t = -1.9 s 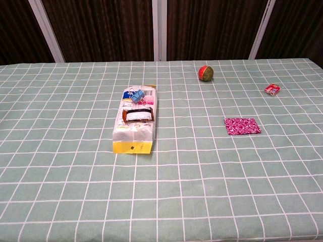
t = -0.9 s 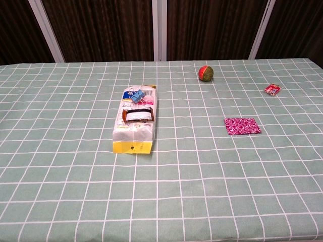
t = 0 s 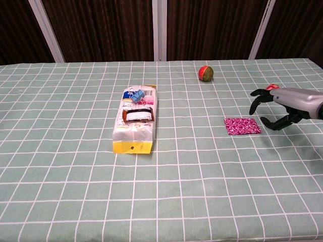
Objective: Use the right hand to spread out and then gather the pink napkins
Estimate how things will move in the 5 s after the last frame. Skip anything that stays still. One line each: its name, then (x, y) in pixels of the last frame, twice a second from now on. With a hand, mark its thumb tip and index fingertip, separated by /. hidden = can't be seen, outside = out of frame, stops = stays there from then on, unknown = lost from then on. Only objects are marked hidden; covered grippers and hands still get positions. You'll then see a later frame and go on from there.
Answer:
pink patterned napkin: (243, 126) (243, 127) (247, 135) (254, 145) (254, 145) (258, 153) (261, 162) (260, 163) (260, 170) (259, 171) (260, 173)
pink patterned napkin: hidden hidden (245, 130) (247, 134) (247, 134) (251, 142) (255, 151) stops
right robot hand: (261, 118)/(251, 113) (251, 124)/(242, 121) (257, 133)/(247, 130) (267, 143)/(256, 142) (257, 133)/(249, 134) (261, 146)/(252, 144) (266, 153)/(255, 152) (270, 159)/(258, 158) (272, 171)/(260, 168) (270, 166)/(258, 164) (269, 171)/(255, 167)

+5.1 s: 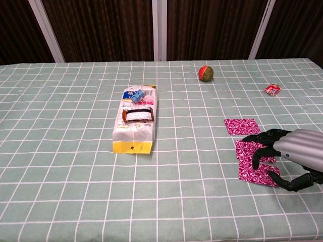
pink patterned napkin: (243, 127) (243, 127) (243, 127) (243, 127) (243, 127) (244, 125) (252, 124) (262, 151) (260, 167) (260, 169) (260, 172)
right robot hand: (269, 172)/(255, 168) (256, 137)/(246, 118) (246, 131)/(239, 114) (248, 134)/(238, 116) (246, 136)/(237, 118) (248, 134)/(239, 117) (257, 135)/(247, 114) (267, 162)/(257, 139) (264, 180)/(258, 156) (265, 182)/(259, 157) (265, 185)/(257, 159)

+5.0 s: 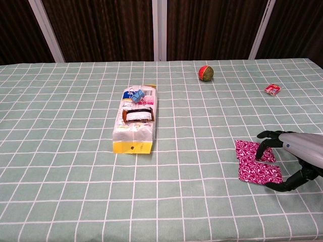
pink patterned napkin: (255, 151) (255, 151) (255, 151) (255, 151) (255, 151) (255, 151) (260, 146) (264, 157) (264, 167) (263, 170) (262, 173)
right robot hand: (265, 185)/(257, 159) (270, 157)/(262, 132) (265, 162)/(256, 137) (265, 163)/(256, 138) (264, 164)/(255, 139) (267, 163)/(257, 142) (273, 159)/(262, 136) (277, 172)/(267, 148) outside outside outside

